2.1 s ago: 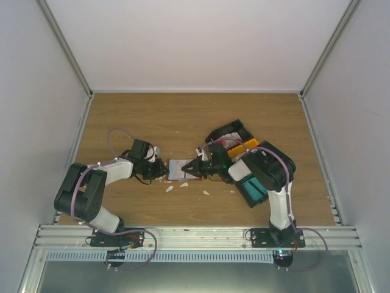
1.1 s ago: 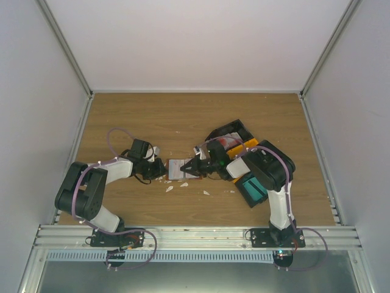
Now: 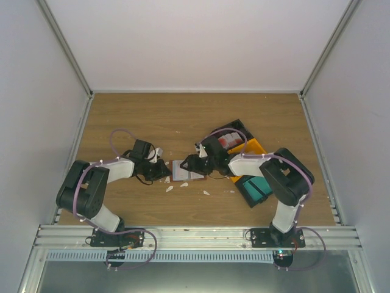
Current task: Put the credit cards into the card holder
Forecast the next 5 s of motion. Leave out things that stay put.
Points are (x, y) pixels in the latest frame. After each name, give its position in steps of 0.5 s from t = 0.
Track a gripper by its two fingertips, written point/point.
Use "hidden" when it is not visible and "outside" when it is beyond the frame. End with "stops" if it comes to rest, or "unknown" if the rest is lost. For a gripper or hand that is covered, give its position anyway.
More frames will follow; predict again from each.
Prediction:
joined black and yellow bins: (243, 162) (243, 162) (243, 162) (243, 162) (243, 162) (243, 162) (243, 162) (243, 162) (243, 162) (241, 158) (235, 147)
white patterned credit card: (180, 170) (180, 170) (180, 170) (180, 169) (181, 168) (187, 167) (197, 168) stops
teal credit card: (254, 190) (254, 190) (254, 190) (254, 190) (254, 190) (254, 190) (254, 190) (254, 190) (254, 190) (251, 185) (243, 172)
robot's left gripper: (169, 174)/(171, 173) (166, 168)/(171, 166) (171, 171)/(175, 169) (173, 172)/(177, 170) (178, 175)/(181, 173) (183, 172)/(188, 170) (190, 172)/(197, 169) (185, 159)/(195, 157) (181, 162)/(193, 161) (184, 165)/(195, 164) (190, 170)/(200, 168)
robot's right gripper: (181, 166)/(189, 169) (183, 168)/(189, 168) (186, 172)/(189, 171) (189, 172)/(189, 172) (188, 172)/(189, 172) (191, 163)/(197, 163) (213, 159)/(220, 160) (232, 150)/(243, 152) (246, 160)/(260, 162) (252, 180)/(260, 182) (241, 160)/(253, 162)

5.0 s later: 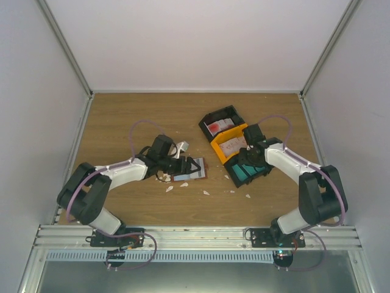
robot's left gripper: (191, 170)/(200, 169) (211, 177)/(218, 175) (224, 177)/(228, 176) stops
robot's right gripper: (241, 160)/(252, 161) (238, 168)/(246, 168) (236, 169)/(241, 169) (233, 167)/(237, 167) (230, 169)/(237, 169) (229, 171)/(234, 171) (229, 172)/(235, 172) (228, 172)/(233, 172) (230, 171)/(231, 171) (232, 169)/(232, 169) (238, 161)/(238, 161)

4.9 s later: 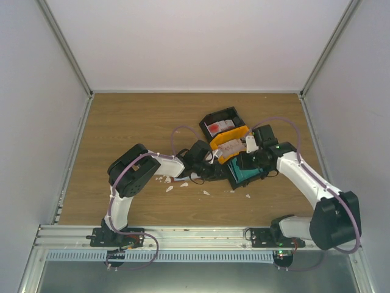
teal credit card: (238, 168) (239, 155) (221, 158) (214, 159) (213, 159) (184, 159) (184, 163) (184, 165) (185, 166) (186, 169) (189, 170)
robot's left gripper: (226, 178)/(230, 177) (221, 164)/(228, 164) (203, 157)/(214, 159) (206, 161)/(211, 163) (210, 163)/(210, 163) (182, 163)/(183, 163) (180, 167)/(180, 167) (182, 169)/(182, 169) (183, 169)/(183, 169) (183, 172)/(183, 172) (186, 173)/(187, 173)
robot's right gripper: (237, 163)/(237, 163) (242, 149)/(242, 149) (227, 154)/(227, 154) (220, 153)/(220, 153) (220, 154)/(221, 154) (212, 160)/(219, 160) (202, 166)/(213, 164) (202, 171)/(212, 167) (202, 170)/(210, 168) stops

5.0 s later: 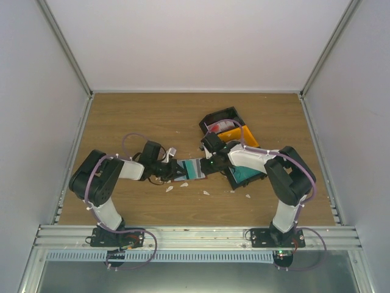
teal credit card: (189, 170) (196, 168) stops
robot's left gripper: (186, 173)/(187, 173) (192, 172)/(193, 172) (189, 172)/(195, 170) (186, 172)/(192, 170) (190, 172)/(195, 172) (187, 166)/(197, 167) (169, 158)/(183, 157) (170, 171)/(177, 169) (185, 175)/(193, 175) (188, 175)/(195, 175) (188, 173)/(195, 173)
robot's right gripper: (202, 171)/(208, 169) (202, 171)/(208, 169) (201, 171)/(209, 169) (201, 170)/(210, 168) (200, 169)/(207, 167) (203, 163)/(212, 161) (199, 161)/(210, 158) (208, 161)/(218, 159) (228, 163)/(240, 163) (221, 173)/(232, 172) (222, 173)/(230, 172)

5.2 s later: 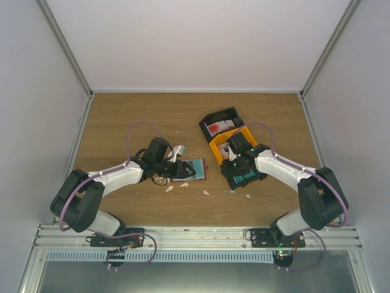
teal credit card: (240, 173) (240, 173) (240, 174) (238, 175) (236, 170) (238, 157) (236, 153) stops
robot's left gripper: (188, 173)/(195, 173) (187, 175)/(195, 174) (187, 175)/(195, 175) (188, 176)/(195, 175) (193, 173)/(202, 172) (209, 163)/(221, 163) (227, 158)/(234, 158) (234, 160)/(235, 159) (235, 158)/(235, 158) (235, 159)/(235, 159) (235, 161)/(235, 161)
robot's right gripper: (222, 173)/(230, 172) (223, 175)/(232, 174) (222, 174)/(231, 173) (226, 174)/(229, 174) (233, 168)/(234, 168) (240, 152)/(240, 152) (237, 151)/(238, 151) (237, 149)/(238, 149) (245, 146)/(246, 147) stops

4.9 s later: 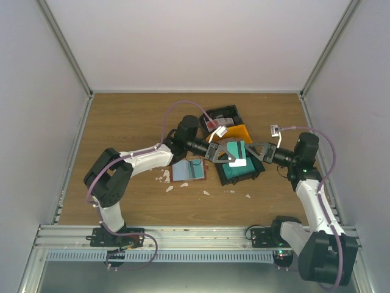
teal credit card: (236, 154) (236, 153) (235, 152) (230, 150) (217, 152) (207, 155) (202, 158) (201, 158) (201, 159) (203, 160) (204, 161)
teal credit card: hidden hidden (236, 151) (240, 146) (239, 155) (235, 168) (234, 171) stops
robot's left gripper: (235, 161)/(235, 161) (234, 162)/(235, 162) (233, 160)/(234, 160) (228, 154)/(228, 154) (215, 161)/(215, 161) (205, 162)/(205, 162) (202, 163)/(202, 163) (201, 164)/(201, 164) (201, 165)/(202, 165) (199, 167)/(201, 167) (175, 169)/(183, 167)
robot's right gripper: (245, 146)/(247, 146) (241, 148)/(242, 148) (239, 146)/(239, 146) (244, 140)/(244, 140) (245, 142)/(246, 142) (233, 160)/(234, 160) (221, 164)/(228, 164) (214, 156)/(224, 156) (205, 156)/(212, 156) (204, 158)/(204, 158) (206, 159)/(206, 159)

